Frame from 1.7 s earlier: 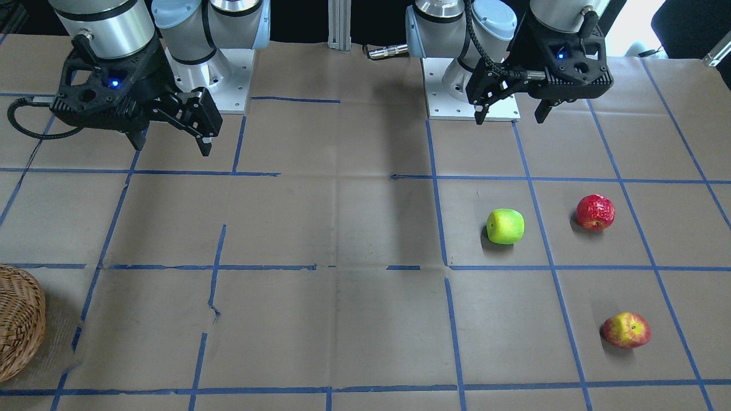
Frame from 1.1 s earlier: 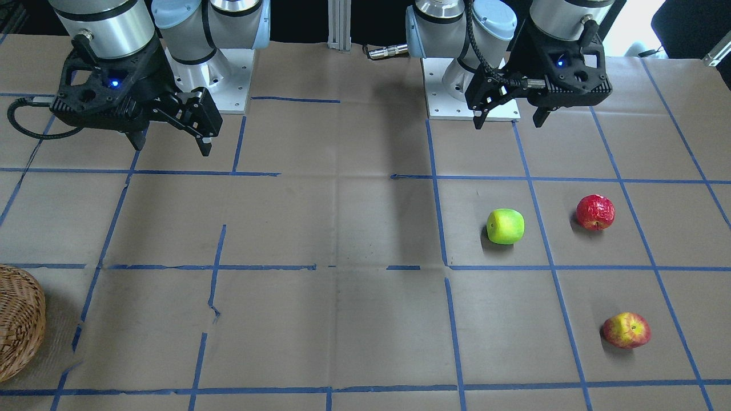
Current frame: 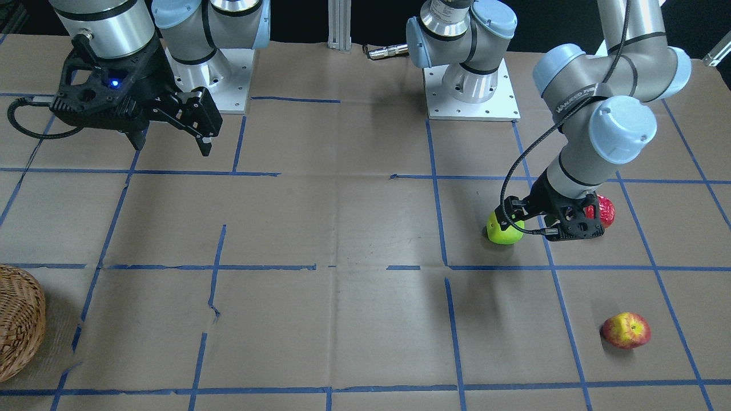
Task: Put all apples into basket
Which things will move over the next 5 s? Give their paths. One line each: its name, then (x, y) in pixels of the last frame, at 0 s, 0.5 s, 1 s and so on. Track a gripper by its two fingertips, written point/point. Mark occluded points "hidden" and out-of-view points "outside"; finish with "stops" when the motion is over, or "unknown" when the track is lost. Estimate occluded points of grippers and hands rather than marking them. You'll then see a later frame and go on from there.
green apple: (505, 226) (505, 226) (501, 226) (488, 225) (473, 224) (383, 252) (343, 263) (337, 264) stops
robot's left gripper: (544, 222)/(504, 225) (529, 232)/(491, 235) (519, 229)/(486, 231) (520, 228)/(491, 229) (490, 225)/(456, 225) (386, 248)/(351, 245) (354, 266)/(321, 265) (351, 267)/(318, 266) (385, 260)/(337, 260) (578, 234)/(526, 232) (667, 215)/(622, 209)
robot's right gripper: (206, 152)/(145, 147) (206, 152)/(145, 147) (205, 152)/(145, 147) (206, 152)/(145, 147) (206, 152)/(146, 147) (207, 152)/(146, 147) (206, 152)/(146, 147) (208, 155)/(147, 150) (215, 162)/(156, 158) (256, 199)/(202, 195) (335, 229)/(287, 226)

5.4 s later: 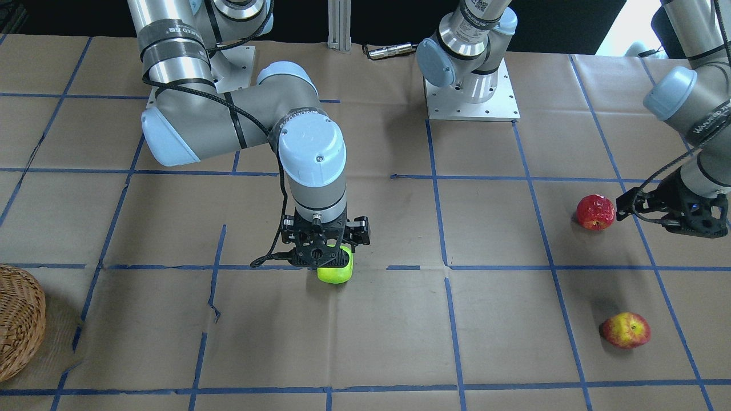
green apple: (335, 264) (335, 264) (334, 264) (253, 271) hidden hidden hidden hidden hidden hidden hidden
red apple: (594, 212) (594, 212) (594, 212) (594, 212) (560, 216) (504, 222) (447, 228) (402, 241) (360, 256) (338, 264) (338, 264)
robot's left gripper: (659, 223)/(617, 217) (627, 221)/(589, 214) (614, 216)/(578, 209) (616, 211)/(581, 204) (612, 209)/(583, 204) (601, 204)/(567, 200) (478, 216)/(444, 210) (384, 249)/(350, 242) (358, 259)/(324, 253) (358, 260)/(322, 253) (380, 257)/(335, 249)
robot's right gripper: (352, 248)/(306, 246) (353, 262)/(310, 262) (350, 267)/(316, 267) (309, 271)/(274, 271) (125, 269)/(82, 272) outside outside outside outside outside (58, 222)/(4, 227)

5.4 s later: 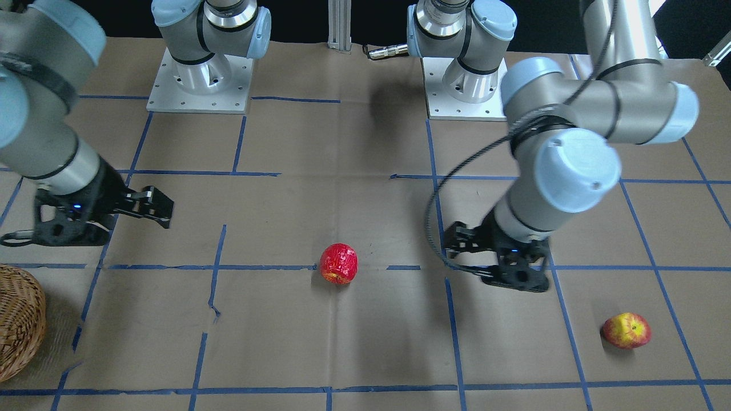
red apple: (338, 264) (338, 264) (338, 264) (338, 264) (338, 264) (311, 273) (203, 283) (49, 291) (23, 297) (11, 302) (0, 307)
red-yellow apple: (626, 330) (626, 330) (626, 330) (626, 330) (626, 330) (636, 330) (561, 307) (430, 269) (392, 264) (364, 263) (338, 261)
robot's left gripper: (494, 260)/(446, 253) (642, 277)/(594, 268) (669, 314)/(622, 308) (666, 332)/(620, 326) (649, 332)/(607, 326) (647, 324)/(616, 320) (615, 310)/(585, 308) (448, 264)/(418, 262) (365, 248)/(338, 246) (352, 253)/(325, 251) (364, 252)/(322, 249)
robot's right gripper: (160, 223)/(108, 224) (287, 249)/(238, 246) (344, 255)/(300, 250) (353, 260)/(312, 255) (352, 262)/(315, 259) (344, 265)/(308, 263) (235, 278)/(194, 274) (78, 283)/(32, 284) (11, 297)/outside (7, 301)/outside (8, 268)/outside

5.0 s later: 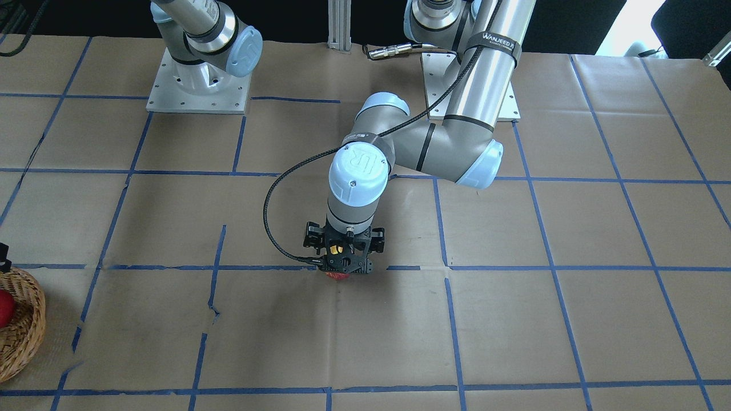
robot's left gripper: (364, 252)/(322, 249) (431, 230)/(381, 229) (517, 150)/(464, 152) (525, 123)/(471, 125) (521, 124)/(467, 125) (536, 126)/(483, 129) (541, 125)/(489, 129) (531, 120)/(478, 124) stops
robot's right gripper: (7, 271)/outside (61, 242)/(5, 248) (219, 254)/(167, 252) (329, 276)/(284, 271) (357, 273)/(316, 270) (353, 268)/(323, 265) (312, 275)/(281, 272) (152, 293)/(116, 291) outside outside outside

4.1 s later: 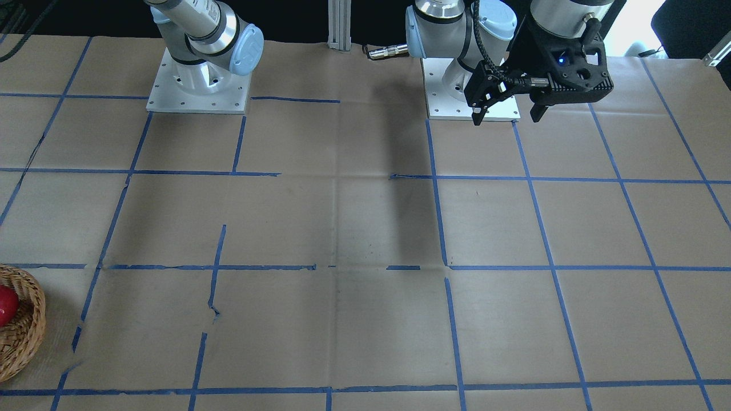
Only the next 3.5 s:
robot's right gripper: outside outside outside outside outside (60, 200)/(0, 201) (178, 150)/(120, 142) (191, 147)/(131, 139)

